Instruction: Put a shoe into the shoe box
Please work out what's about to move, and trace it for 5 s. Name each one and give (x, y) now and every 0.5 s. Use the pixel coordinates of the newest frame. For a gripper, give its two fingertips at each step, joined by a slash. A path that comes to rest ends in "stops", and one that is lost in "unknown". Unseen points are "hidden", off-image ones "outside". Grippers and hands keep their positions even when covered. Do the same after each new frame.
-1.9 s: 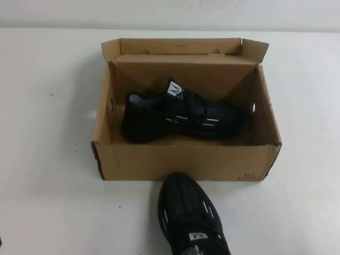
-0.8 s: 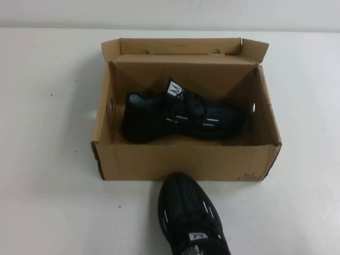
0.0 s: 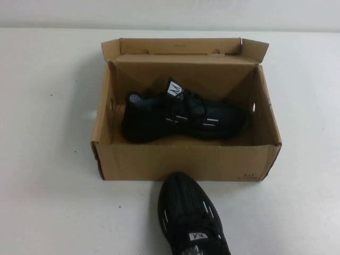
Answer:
robot's right gripper: outside outside outside (328, 166)/(328, 166) (244, 193)/(244, 193) outside outside outside outside outside outside

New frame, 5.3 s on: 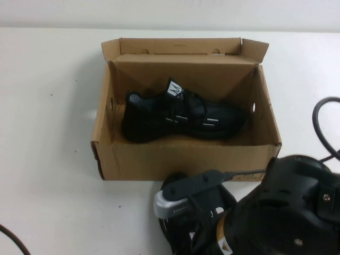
black sneaker: (194, 223) (194, 223) (194, 223) (192, 224) (200, 207) (216, 184) (233, 184) (234, 173) (224, 171) (225, 175) (221, 183)
robot's left gripper: outside outside outside outside (21, 239)/(21, 239) (96, 231)/(96, 231) (129, 183)/(130, 182) (123, 182)/(140, 164) (141, 181)/(155, 160) (155, 175)/(158, 171) (155, 178)/(158, 176)
robot's right gripper: outside outside outside outside (235, 228)/(236, 226) (252, 207)/(252, 205) (268, 213)/(268, 211) (269, 203)/(269, 201) (258, 201)/(258, 199) (259, 203)/(259, 201) (269, 225)/(273, 198)

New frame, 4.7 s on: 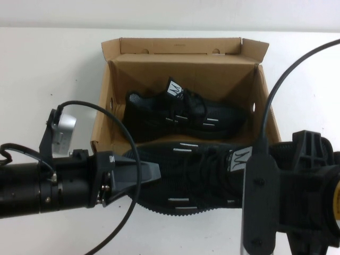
black sneaker: (224, 177) (219, 187) (215, 187) (215, 187) (218, 190) (222, 189) (224, 187) (225, 184) (235, 188) (288, 159) (296, 132)
robot's left gripper: (155, 175)/(158, 172) (155, 179)/(158, 176) (149, 175)/(153, 173) (148, 174)/(152, 173) (149, 174)/(153, 173) (153, 175)/(156, 174) (156, 171)/(159, 170) (157, 171)/(160, 170) (148, 167)/(167, 165) (139, 160)/(157, 158) (126, 142)/(126, 142)
robot's right gripper: (259, 207)/(259, 204) (263, 236)/(276, 183) (213, 172)/(262, 170) (232, 145)/(275, 170) (242, 161)/(282, 184) (221, 167)/(260, 187) (215, 173)/(222, 176) (219, 175)/(220, 176) (217, 171)/(218, 172) (295, 141)/(296, 141) (304, 106)/(305, 106)

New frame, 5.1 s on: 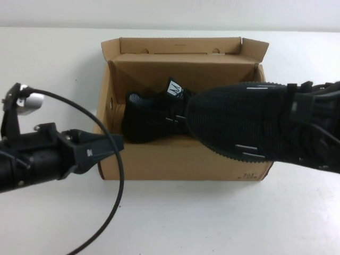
black sneaker: (295, 127) (246, 112) (197, 109) (189, 122) (184, 127) (179, 132) (174, 137) stops
robot's left gripper: (121, 142)/(121, 142) (66, 133)/(66, 133) (33, 140)/(33, 140) (32, 139)/(32, 139) (30, 137)/(30, 137) (30, 137)/(30, 137) (32, 139)/(32, 140) (42, 173)/(43, 173) outside outside (1, 204)/(1, 204)
robot's right gripper: (301, 104)/(302, 104) (239, 93)/(239, 93) (189, 81)/(189, 81) (179, 106)/(180, 106) (168, 119)/(169, 119) (168, 121)/(170, 122) (159, 117)/(179, 128) (191, 110)/(214, 110) (265, 58)/(265, 58) outside outside

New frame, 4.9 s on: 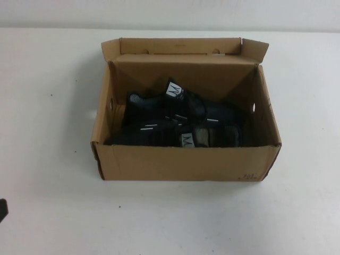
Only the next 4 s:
robot's left gripper: (1, 204)/(1, 204) (1, 204)/(1, 204) outside outside outside stops

